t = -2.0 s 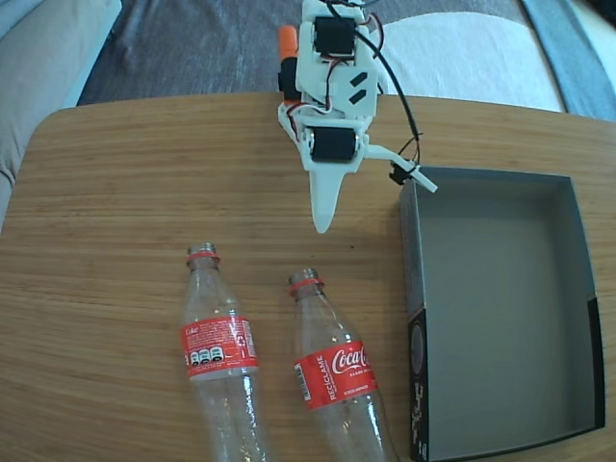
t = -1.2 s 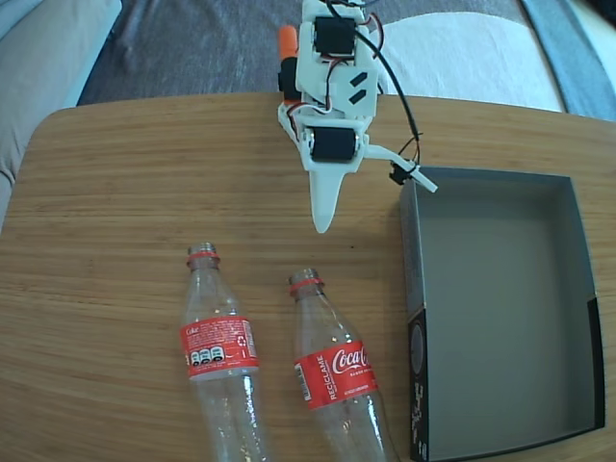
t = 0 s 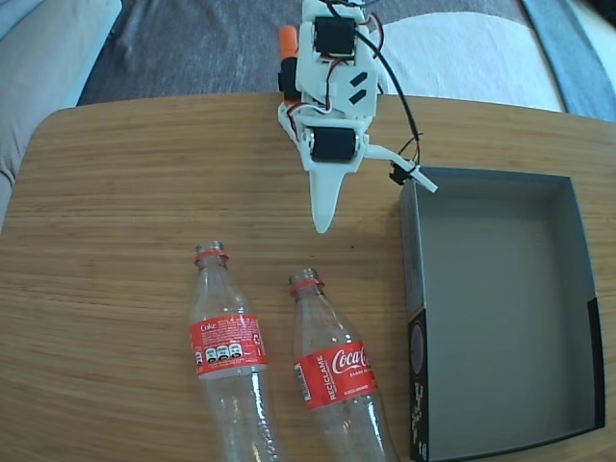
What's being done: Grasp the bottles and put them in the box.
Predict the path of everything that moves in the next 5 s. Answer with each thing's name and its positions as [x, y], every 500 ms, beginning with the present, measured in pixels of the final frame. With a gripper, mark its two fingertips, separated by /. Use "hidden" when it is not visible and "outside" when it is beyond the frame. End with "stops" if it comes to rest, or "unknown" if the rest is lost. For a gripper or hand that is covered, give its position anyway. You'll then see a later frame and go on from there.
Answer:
gripper: [324, 229]/[324, 230] [324, 229]/[324, 230] [326, 229]/[326, 231] [326, 226]/[326, 228] [324, 240]/[326, 243] [329, 233]/[334, 233] [347, 212]/[352, 212] [347, 221]/[352, 221] [326, 245]/[393, 253] [335, 252]/[414, 260] [346, 287]/[423, 290]

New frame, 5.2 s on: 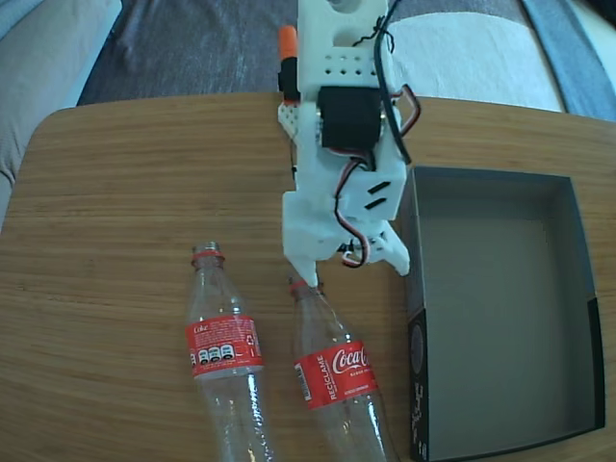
gripper: [325, 284]/[401, 283] [289, 279]/[364, 278] [299, 276]/[372, 272] [287, 288]/[361, 287] [281, 294]/[352, 295] [279, 310]/[349, 311] [279, 310]/[349, 311] [283, 303]/[339, 304] [288, 303]/[311, 303] [288, 302]/[310, 302] [286, 312]/[310, 311]

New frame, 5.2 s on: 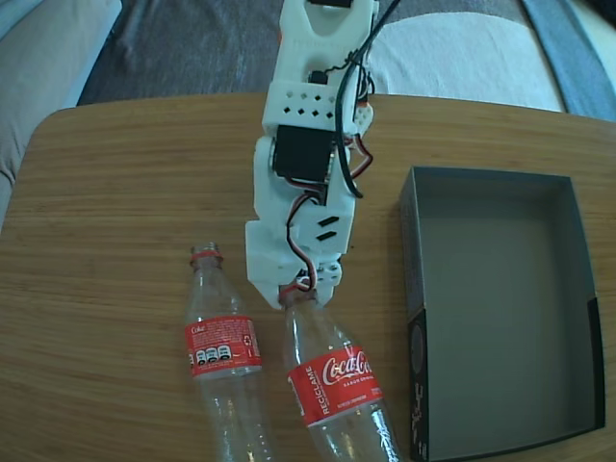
clear bottle with red Coca-Cola logo label: [342, 400] [344, 385] [382, 360] [457, 330] [500, 298] [493, 296] [484, 301] [491, 313] [482, 316] [482, 312] [492, 308]
gripper: [286, 310]/[310, 310] [288, 273]/[314, 273] [323, 231]/[352, 235] [385, 194]/[415, 196] [435, 167]/[461, 169] [443, 154]/[467, 160] [472, 158]/[495, 163] [472, 183]/[495, 190] [473, 195]/[494, 202] [456, 195]/[476, 203] [464, 194]/[484, 201]

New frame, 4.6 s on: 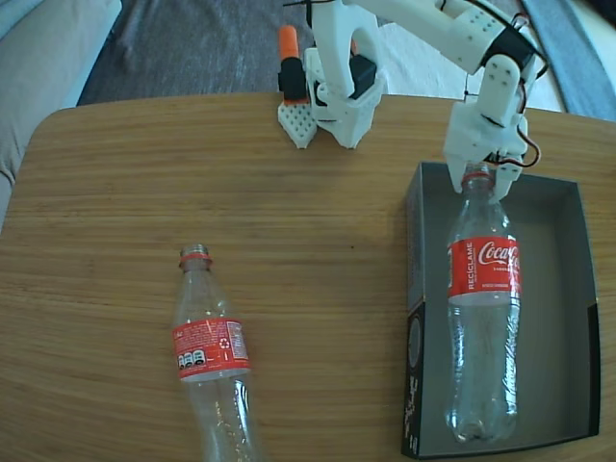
clear bottle with red Coca-Cola logo label: [483, 310] [495, 308] [499, 312] [488, 320] [499, 323] [494, 323] [490, 323] [487, 322] [488, 322] [487, 323] [482, 322]
clear bottle with red Coke nutrition label: [215, 367] [221, 366] [241, 361] [230, 364] [226, 364] [228, 364] stops
gripper: [462, 193]/[482, 200] [469, 193]/[490, 199] [473, 196]/[494, 202] [466, 206]/[510, 221] [462, 229]/[509, 250] [413, 243]/[466, 272] [266, 231]/[319, 263] [211, 217]/[273, 233] [218, 246]/[276, 248] [184, 257]/[239, 260] [195, 255]/[247, 258]

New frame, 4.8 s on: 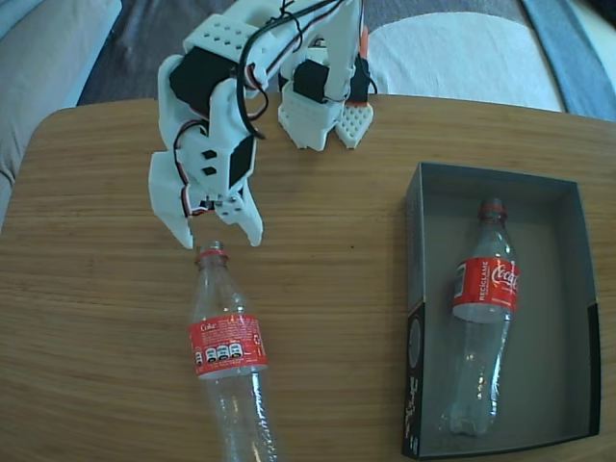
clear bottle with red Coke nutrition label: [232, 363] [231, 363] [228, 364] [228, 364] [235, 362] [225, 365] [217, 369] [184, 385] [193, 388] [286, 355] [379, 326]
gripper: [197, 251]/[250, 253] [189, 266]/[249, 271] [188, 274]/[253, 280] [183, 283]/[247, 290] [176, 276]/[239, 283] [181, 277]/[217, 280] [182, 276]/[203, 278] [203, 283]/[223, 292] [241, 276]/[263, 289] [319, 239]/[344, 252] [430, 188]/[457, 196]

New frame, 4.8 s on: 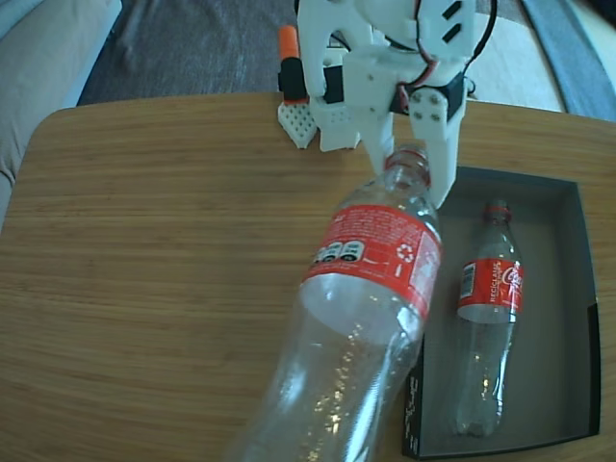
clear bottle with red Coke nutrition label: [349, 332] [440, 314] [532, 296] [563, 301] [577, 313] [580, 323] [567, 325] [577, 301] [575, 299] [566, 306] [551, 315]
gripper: [395, 200]/[421, 210] [483, 158]/[509, 163] [520, 151]/[544, 153] [540, 187]/[562, 191] [560, 198]/[581, 201] [547, 215]/[566, 219] [540, 213]/[559, 218] [538, 192]/[557, 195] [539, 190]/[557, 194] [529, 196]/[547, 200] [530, 204]/[596, 224]

